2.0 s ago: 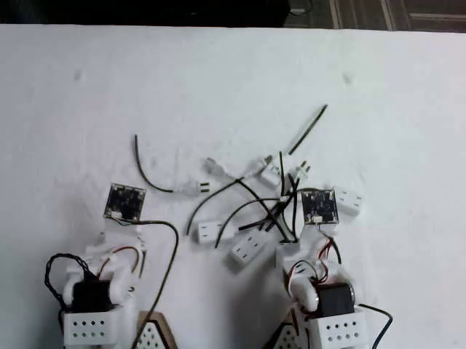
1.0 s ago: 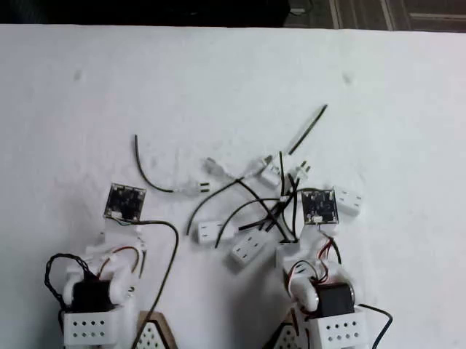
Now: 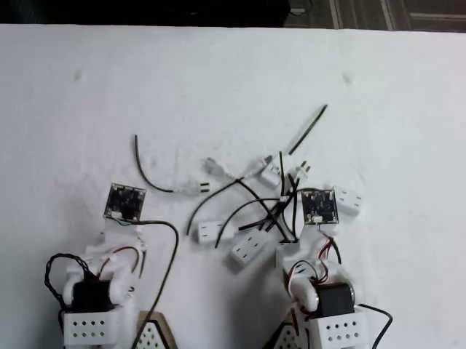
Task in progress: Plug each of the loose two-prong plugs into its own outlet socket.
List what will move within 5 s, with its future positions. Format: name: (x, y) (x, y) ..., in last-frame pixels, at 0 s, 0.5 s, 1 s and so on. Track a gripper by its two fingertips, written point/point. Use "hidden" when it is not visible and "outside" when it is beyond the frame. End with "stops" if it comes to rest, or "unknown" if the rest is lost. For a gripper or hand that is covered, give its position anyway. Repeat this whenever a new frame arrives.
left gripper: (123, 212)/(129, 214) (123, 212)/(129, 214) (106, 211)/(112, 211) (91, 211)/(97, 211) (88, 212)/(94, 211) (88, 212)/(94, 211) (88, 212)/(94, 212) (88, 212)/(94, 212) (88, 212)/(94, 212) (81, 201)/(87, 200) (74, 190)/(81, 188)
right gripper: (303, 217)/(309, 216) (297, 219)/(303, 218) (296, 218)/(302, 216) (296, 191)/(305, 190) (294, 191)/(301, 185) (292, 201)/(296, 187) (290, 208)/(291, 189) (289, 206)/(291, 190) (289, 204)/(291, 192) (277, 206)/(282, 195) (265, 208)/(272, 199)

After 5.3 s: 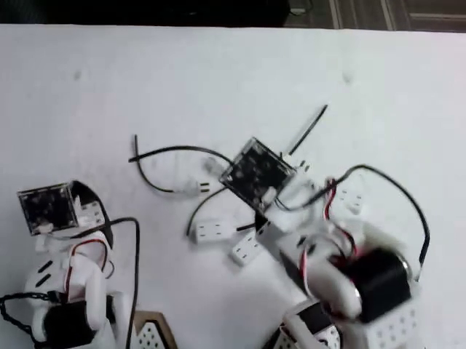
left gripper: (70, 183)/(76, 181) (111, 182)/(118, 179) (152, 180)/(160, 178) (172, 180)/(180, 177) (159, 180)/(167, 178) (146, 180)/(153, 180) (157, 200)/(162, 203) (175, 213)/(178, 218) (197, 217)/(198, 229) (211, 217)/(211, 239) (218, 218)/(218, 243)
right gripper: (258, 209)/(267, 201) (234, 216)/(243, 207) (210, 223)/(220, 212) (201, 224)/(212, 213) (216, 216)/(226, 207) (230, 207)/(241, 201) (257, 208)/(268, 203) (287, 205)/(299, 201) (307, 201)/(320, 199) stops

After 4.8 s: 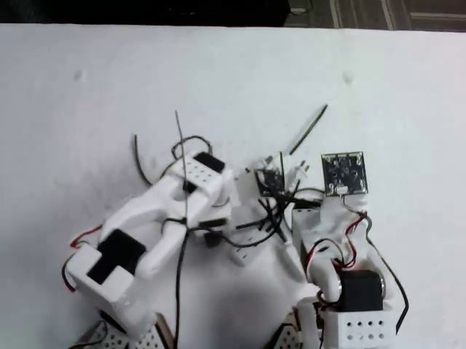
left gripper: (216, 218)/(215, 244) (216, 217)/(220, 240) (191, 213)/(198, 230) (152, 207)/(159, 217) (114, 200)/(120, 204) (100, 199)/(106, 200) (102, 202)/(108, 202) stops
right gripper: (308, 201)/(320, 199) (308, 201)/(320, 199) (290, 207)/(302, 204) (259, 216)/(270, 211) (228, 225)/(239, 219) (212, 228)/(221, 221) (204, 228)/(213, 220) (206, 225)/(215, 217) (207, 222)/(216, 214) (206, 225)/(214, 217) (205, 231)/(213, 222)

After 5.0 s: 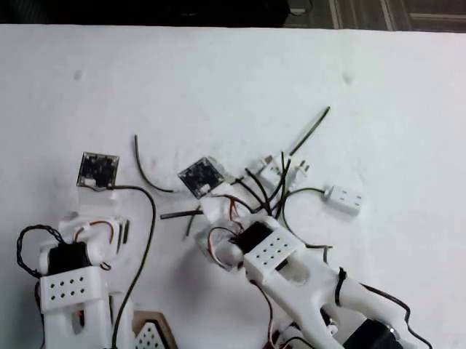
right gripper: (205, 231)/(213, 222) (208, 234)/(214, 224) (211, 237)/(215, 226) (214, 239)/(216, 228) (211, 241)/(213, 229) (209, 243)/(210, 231) (210, 224)/(212, 212) (215, 191)/(218, 180) (219, 158)/(224, 147) (205, 121)/(211, 110) (198, 111)/(205, 101)

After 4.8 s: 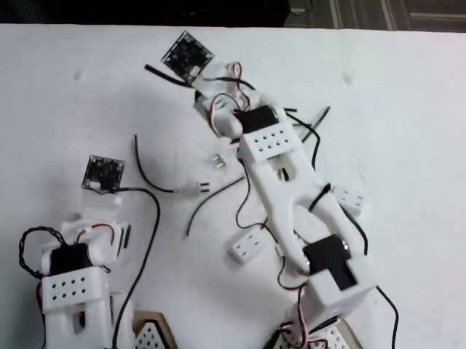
white two-prong plug with black cord: hidden hidden (196, 113) (169, 133) stops
white outlet socket with black cord: hidden hidden (205, 132) (186, 127) (186, 127) (186, 128) (184, 127) (183, 127) (184, 129) stops
right gripper: (198, 97)/(206, 88) (197, 130)/(204, 121) (196, 123)/(205, 113) (194, 131)/(215, 113) (212, 145)/(237, 138) (221, 148)/(244, 146) (227, 148)/(242, 147) (234, 170)/(245, 168) (235, 214)/(245, 209) (228, 249)/(236, 241) (219, 256)/(226, 247)

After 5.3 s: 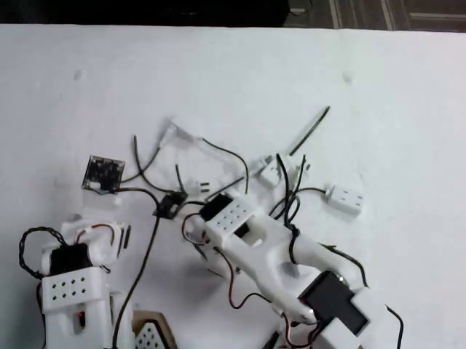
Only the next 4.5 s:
white two-prong plug with black cord: hidden hidden hidden hidden hidden (212, 217) (233, 222) (226, 231) (205, 246) hidden
left gripper: (106, 207)/(111, 208) (106, 207)/(111, 208) (106, 207)/(111, 208) (106, 207)/(111, 208) (106, 207)/(111, 208) (103, 199)/(109, 201) (96, 182)/(104, 182) (153, 186)/(160, 187) (194, 212)/(199, 215) (209, 230)/(213, 235)
right gripper: (218, 255)/(224, 246) (215, 252)/(222, 243) (214, 249)/(221, 240) (213, 247)/(221, 239) (213, 246)/(220, 238) (211, 230)/(221, 221) (221, 226)/(234, 215) (212, 231)/(227, 220) (190, 250)/(204, 238) (193, 253)/(207, 241)

